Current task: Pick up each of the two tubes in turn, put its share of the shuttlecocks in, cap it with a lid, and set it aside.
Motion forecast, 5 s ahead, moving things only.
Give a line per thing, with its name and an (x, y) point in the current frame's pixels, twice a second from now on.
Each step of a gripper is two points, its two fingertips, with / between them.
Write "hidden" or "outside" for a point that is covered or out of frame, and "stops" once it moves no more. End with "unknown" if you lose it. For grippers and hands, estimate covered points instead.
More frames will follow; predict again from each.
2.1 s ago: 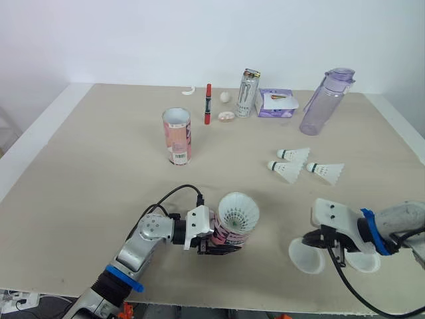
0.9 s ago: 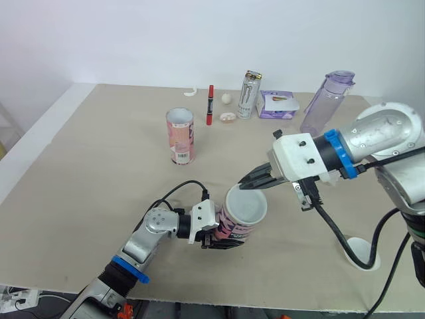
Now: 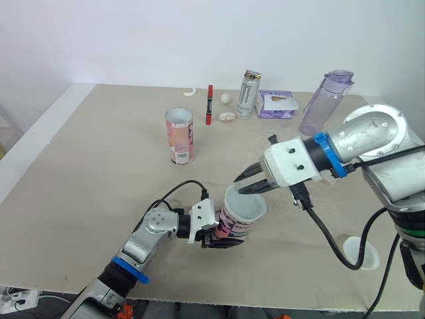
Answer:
pink tube with dark label: (239, 215) (238, 214) (238, 214) (237, 213) (236, 213) (234, 212) (234, 213) (234, 212) (237, 211) (234, 206) (224, 195)
white round lid: (246, 203) (244, 201) (243, 202) (242, 202) (240, 201) (239, 199) (239, 201) (239, 201) (242, 200) (239, 194) (227, 181)
left gripper: (244, 241)/(240, 211) (244, 241)/(240, 211) (244, 241)/(240, 211) (243, 242)/(239, 211) (242, 240)/(238, 210) (241, 239)/(237, 209) (241, 239)/(237, 209) (241, 238)/(236, 208) (243, 236)/(238, 206) (238, 234)/(233, 202) (227, 227)/(221, 196)
right gripper: (238, 192)/(234, 181) (237, 183)/(231, 163) (236, 194)/(235, 189) (235, 206)/(234, 201) (234, 203)/(232, 198) (225, 198)/(224, 193) (226, 201)/(225, 197) (235, 198)/(235, 194) (275, 196)/(276, 188) (260, 227)/(267, 197) (236, 239)/(242, 207)

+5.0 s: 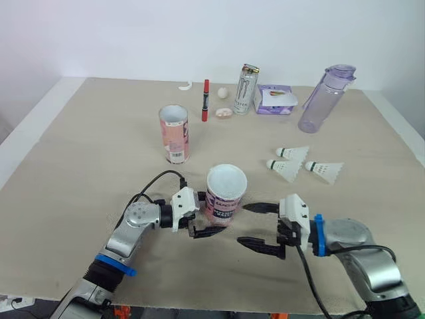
pink tube with dark label: (224, 195) (224, 200) (219, 199) (215, 198) (281, 188) (392, 171) (413, 195) (412, 193) (408, 192) stops
white round lid: (227, 181) (227, 187) (221, 187) (216, 186) (290, 171) (416, 147) hidden hidden hidden hidden hidden
left gripper: (227, 227)/(221, 196) (211, 235)/(205, 203) (206, 234)/(199, 201) (200, 233)/(194, 199) (207, 234)/(201, 198) (220, 235)/(214, 196) (223, 237)/(216, 199) (222, 238)/(214, 200) (222, 237)/(216, 199) (201, 212)/(187, 185) (179, 183)/(160, 167)
right gripper: (236, 239)/(242, 207) (218, 229)/(226, 198) (209, 225)/(217, 197) (199, 222)/(208, 195) (252, 208)/(267, 186) (344, 185)/(369, 171) (386, 197)/(412, 187) (377, 201)/(412, 184) (383, 220)/(421, 205) (301, 209)/(322, 186) (247, 199)/(259, 171)

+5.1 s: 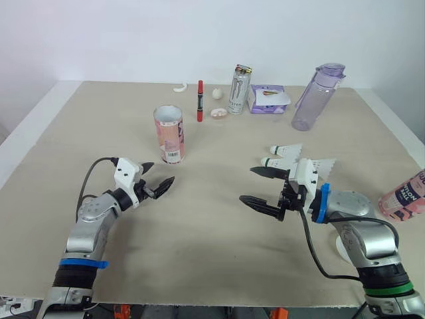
pink tube with barcode: (175, 136) (175, 136) (172, 134) (169, 133) (170, 132) (173, 134) (174, 134) (175, 134) (181, 151) (187, 167) (197, 182)
left gripper: (175, 177)/(155, 163) (174, 169)/(155, 156) (179, 161)/(159, 149) (184, 154)/(163, 143) (186, 153)/(164, 142) (189, 154)/(166, 142) (189, 154)/(167, 143) (189, 154)/(169, 143) (191, 172)/(176, 156) (193, 190)/(183, 169) (195, 206)/(191, 182)
right gripper: (239, 197)/(250, 169) (235, 198)/(245, 170) (233, 199)/(244, 171) (232, 200)/(244, 173) (233, 203)/(245, 175) (233, 205)/(245, 177) (233, 205)/(245, 177) (232, 205)/(244, 177) (231, 206)/(242, 176) (230, 207)/(240, 175) (230, 210)/(240, 177)

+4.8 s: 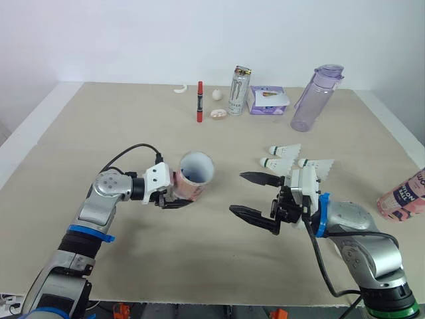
pink tube with barcode: (191, 177) (205, 189) (208, 189) (211, 189) stops
white shuttlecock: (282, 168) (282, 168) (282, 168) (282, 168) (279, 166) (278, 151) (260, 159) (243, 173) (234, 175) (225, 178) (220, 179)
left gripper: (194, 201)/(187, 177) (197, 213)/(197, 189) stops
right gripper: (229, 207)/(239, 174) (231, 215)/(241, 181) (246, 197)/(262, 175) (261, 180)/(282, 169) (266, 171)/(281, 166) (268, 158)/(279, 154) (257, 171)/(265, 164) (261, 182)/(272, 172) (282, 177)/(298, 168) (303, 173)/(324, 163) (303, 173)/(326, 165)

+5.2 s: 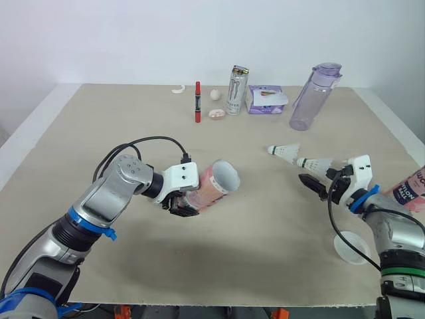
white shuttlecock: (321, 169) (314, 161) (293, 138) (245, 169) (228, 177) (225, 178) (224, 178) (224, 179) hidden hidden hidden
white shuttlecock: (288, 153) (288, 153) (288, 153) (288, 153) (288, 153) (288, 153) (286, 153) (285, 152) (269, 158) (248, 166) (228, 173)
right gripper: (298, 175)/(321, 167) (306, 164)/(316, 161) (287, 149)/(298, 143) (247, 183)/(250, 172) (251, 170)/(256, 148) (268, 142)/(286, 113) (270, 148)/(284, 130) (272, 154)/(283, 148) (261, 164)/(268, 158) (246, 176)/(251, 167) (232, 187)/(233, 175)

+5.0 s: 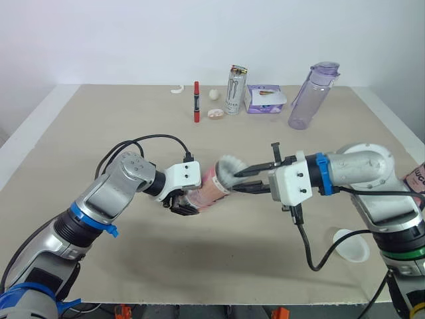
pink tube with barcode: (212, 187) (212, 187) (211, 186) (211, 186) (209, 187) (211, 187) (212, 186) (219, 179) (228, 189) (233, 206) (236, 217)
white shuttlecock: (228, 173) hidden hidden hidden hidden (220, 178) (222, 177) (224, 169) (230, 178) (234, 196) (238, 208)
left gripper: (199, 213)/(199, 190) (199, 212)/(199, 190) (199, 211)/(199, 189) (199, 211)/(199, 189) (196, 212)/(197, 189) (199, 213)/(199, 190) (201, 213)/(200, 190) (219, 208)/(213, 182) (234, 218)/(227, 190) (239, 235)/(233, 205) (242, 245)/(237, 214)
right gripper: (232, 187)/(233, 175) (221, 189)/(222, 180) (211, 190)/(211, 184) (201, 191)/(199, 188) (196, 193)/(195, 190) (209, 182)/(208, 178) (228, 175)/(227, 171) (266, 174)/(266, 170) (283, 192)/(283, 188) (313, 216)/(314, 202) (344, 240)/(347, 211)

